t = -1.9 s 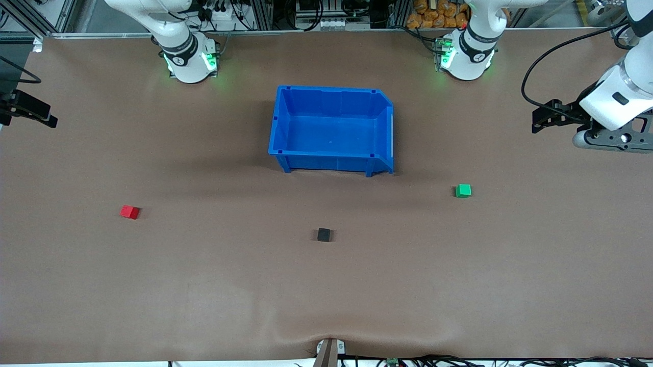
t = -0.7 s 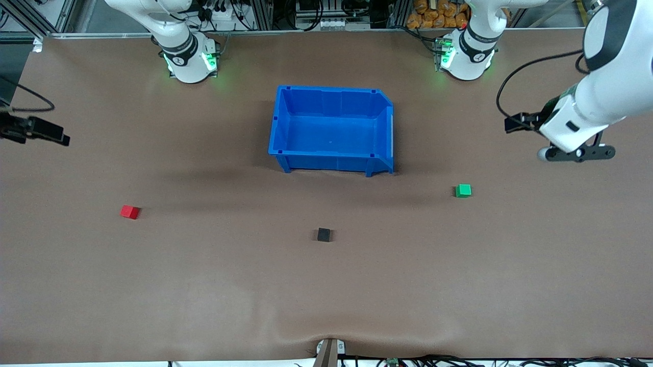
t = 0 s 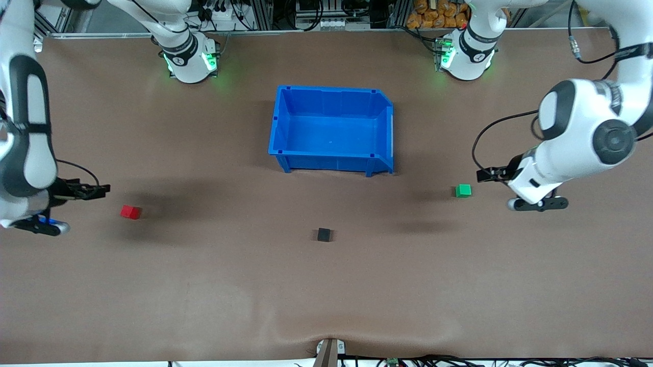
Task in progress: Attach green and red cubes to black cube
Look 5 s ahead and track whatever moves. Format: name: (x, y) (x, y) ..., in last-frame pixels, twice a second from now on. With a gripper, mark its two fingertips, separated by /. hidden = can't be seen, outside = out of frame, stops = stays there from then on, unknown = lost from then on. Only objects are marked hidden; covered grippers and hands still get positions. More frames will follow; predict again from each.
red cube: (130, 212) (130, 212) (130, 212) (151, 214) (212, 225) (264, 238) (289, 237) (306, 233) stops
green cube: (463, 191) (463, 191) (463, 191) (461, 192) (462, 193) (464, 198) (443, 213) (416, 232) (382, 236) (357, 236) (345, 235)
robot's left gripper: (481, 182)/(513, 180) (462, 185)/(490, 186) (456, 192)/(483, 189) (453, 194)/(479, 192) (451, 194)/(476, 193) (458, 200)/(469, 199) (450, 218)/(460, 212) (416, 239)/(421, 228) (380, 242)/(380, 231) (360, 240)/(359, 229) (343, 243)/(343, 232)
robot's right gripper: (78, 180)/(106, 186) (103, 201)/(128, 207) (124, 208)/(139, 213) (145, 207)/(153, 215) (212, 220)/(216, 231) (271, 237)/(272, 249) (295, 234)/(294, 246) (311, 227)/(309, 239) (314, 228)/(312, 239) (308, 228)/(305, 253) (268, 204)/(277, 232)

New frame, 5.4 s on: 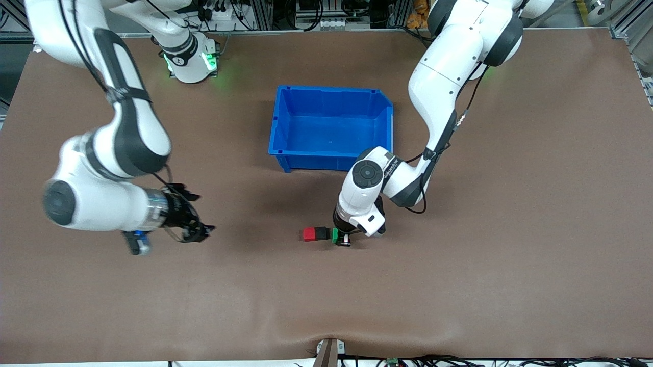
robot's left gripper: (340, 241)/(339, 231) (339, 240)/(338, 229) (338, 239)/(337, 228) (334, 237)/(334, 226) (333, 242)/(332, 218) (343, 246)/(343, 219) (402, 263)/(404, 232) (484, 254)/(489, 221) (517, 215)/(535, 190) (528, 176)/(565, 169) (539, 152)/(582, 151)
robot's right gripper: (198, 199)/(212, 227) (128, 193)/(160, 206) (71, 155)/(109, 169) (34, 132)/(75, 143) (29, 121)/(70, 125) (16, 111)/(58, 115) (11, 115)/(55, 120) (18, 115)/(60, 119) stops

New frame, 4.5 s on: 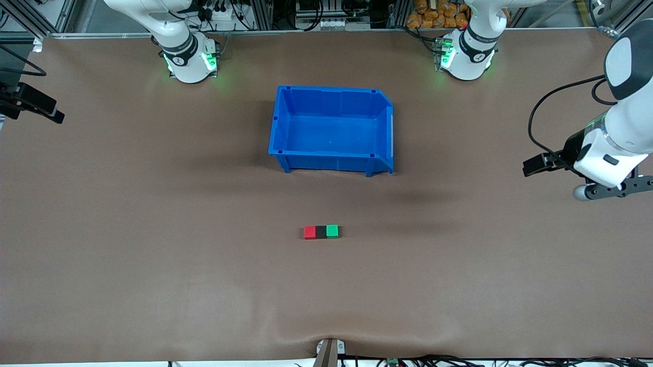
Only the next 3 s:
robot's left gripper: (529, 175)/(567, 169) (540, 150)/(583, 149) (554, 116)/(600, 116) (552, 124)/(596, 125) stops

